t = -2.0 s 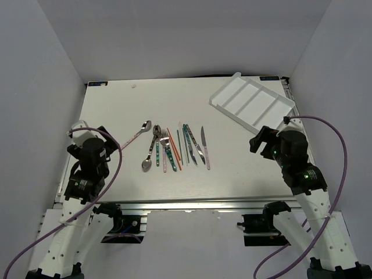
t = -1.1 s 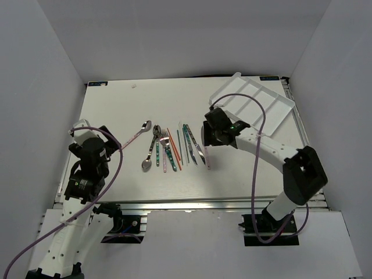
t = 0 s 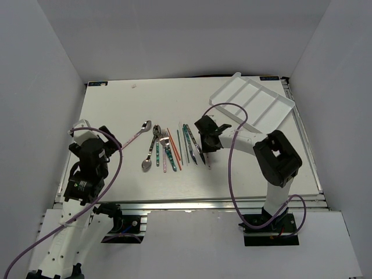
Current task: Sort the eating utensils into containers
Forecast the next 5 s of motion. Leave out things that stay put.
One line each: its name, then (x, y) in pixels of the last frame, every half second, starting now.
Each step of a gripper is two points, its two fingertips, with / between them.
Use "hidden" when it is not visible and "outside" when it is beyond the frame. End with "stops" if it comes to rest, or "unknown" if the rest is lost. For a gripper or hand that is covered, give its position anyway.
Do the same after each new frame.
pink-handled knife: (206, 148) (251, 112) (277, 106) (274, 113) (273, 117) stops
dark-handled knife: (196, 144) (196, 144) (196, 144) (196, 144) (196, 144) (196, 144) (200, 145) (204, 146) (245, 116) (268, 116) (268, 114)
robot's right gripper: (207, 151)/(207, 151) (246, 116)/(247, 116) (277, 109)/(277, 109) (271, 112)/(277, 116) (225, 110)/(235, 112) (194, 132)/(201, 131) (193, 138)/(196, 137) (200, 139)/(201, 139) (257, 110)/(258, 111) (271, 111)/(272, 112) (276, 104)/(277, 104)

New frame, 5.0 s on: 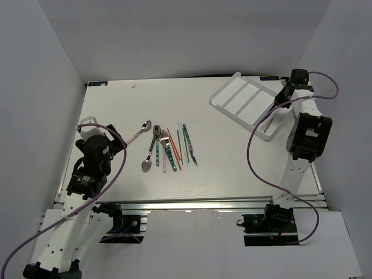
green-handled knife: (190, 145) (190, 145) (190, 145) (190, 145) (190, 145) (190, 144) (206, 135) (258, 105) (267, 113) (271, 117) (271, 117)
robot's right gripper: (276, 104)/(277, 104) (271, 103)/(281, 111) (211, 98)/(224, 99) (187, 123)/(194, 121) (186, 135)/(191, 134) (187, 137)/(189, 136) (196, 135)/(196, 135) (263, 101)/(263, 101) (274, 111)/(276, 112) (273, 102)/(279, 106) (210, 121)/(225, 122)

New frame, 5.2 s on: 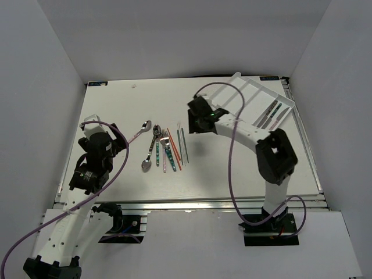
teal chopstick: (185, 145) (185, 145) (187, 145) (196, 142) (232, 120) (254, 106) (248, 107) stops
robot's right gripper: (193, 130)/(203, 129) (184, 140)/(189, 139) (185, 141)/(188, 140) (190, 138)/(190, 138) (242, 105)/(242, 105) (262, 100)/(262, 100) (255, 97)/(261, 102) (201, 118)/(206, 118) (183, 138)/(187, 137) (181, 137)/(184, 136) (177, 137)/(180, 136)

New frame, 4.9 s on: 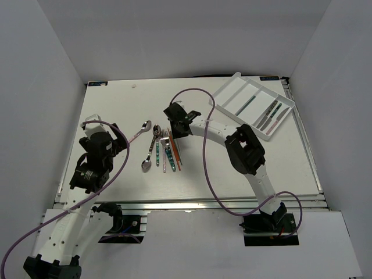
white chopstick: (177, 143) (177, 143) (197, 126) (228, 112) (254, 107) stops
white chopstick: (177, 145) (177, 145) (177, 145) (177, 145) (177, 145) (177, 145) (177, 145) (177, 145) (177, 145) (180, 144) (222, 122)
robot's right gripper: (177, 136)/(180, 135) (179, 137)/(179, 137) (191, 133)/(191, 133) (246, 99)/(246, 99) (259, 101)/(259, 101) (253, 99)/(257, 102) (177, 128)/(186, 126) (173, 128)/(177, 127) (170, 128)/(173, 126) (174, 127)/(174, 127) (209, 108)/(209, 108)

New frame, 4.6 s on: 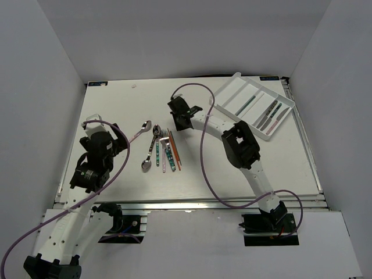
white chopstick: (184, 144) (237, 114) (259, 100) (259, 100) (256, 104) (254, 107) stops
teal chopstick: (176, 148) (176, 148) (176, 148) (176, 148) (176, 148) (176, 148) (176, 148) (176, 148) (177, 148) (180, 147) (187, 146)
robot's right gripper: (182, 127)/(182, 127) (236, 90)/(236, 90) (270, 91)/(270, 91) (272, 85)/(272, 85) (267, 88)/(271, 93) (243, 75)/(258, 83) (178, 131)/(184, 129) (174, 134)/(178, 133) (172, 134)/(176, 133) (173, 135)/(176, 134) (179, 134)/(179, 134)

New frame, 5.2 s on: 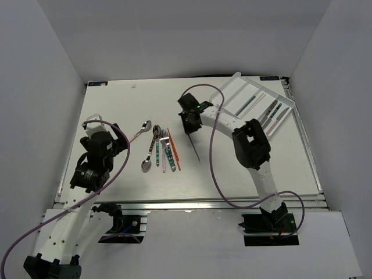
teal chopstick: (193, 145) (250, 96) (259, 111) stops
orange chopstick: (173, 144) (173, 144) (173, 144) (173, 144) (173, 144) (173, 144) (173, 144) (174, 144) (193, 133) (243, 100) (255, 90)
robot's right gripper: (188, 133)/(188, 133) (254, 87)/(254, 87) (265, 98)/(265, 98) (261, 90)/(266, 96) (173, 120)/(180, 119) (176, 141)/(179, 140) (175, 150)/(178, 148) (176, 151)/(177, 150) (190, 147)/(190, 147) (243, 105)/(243, 105) (249, 99)/(249, 99)

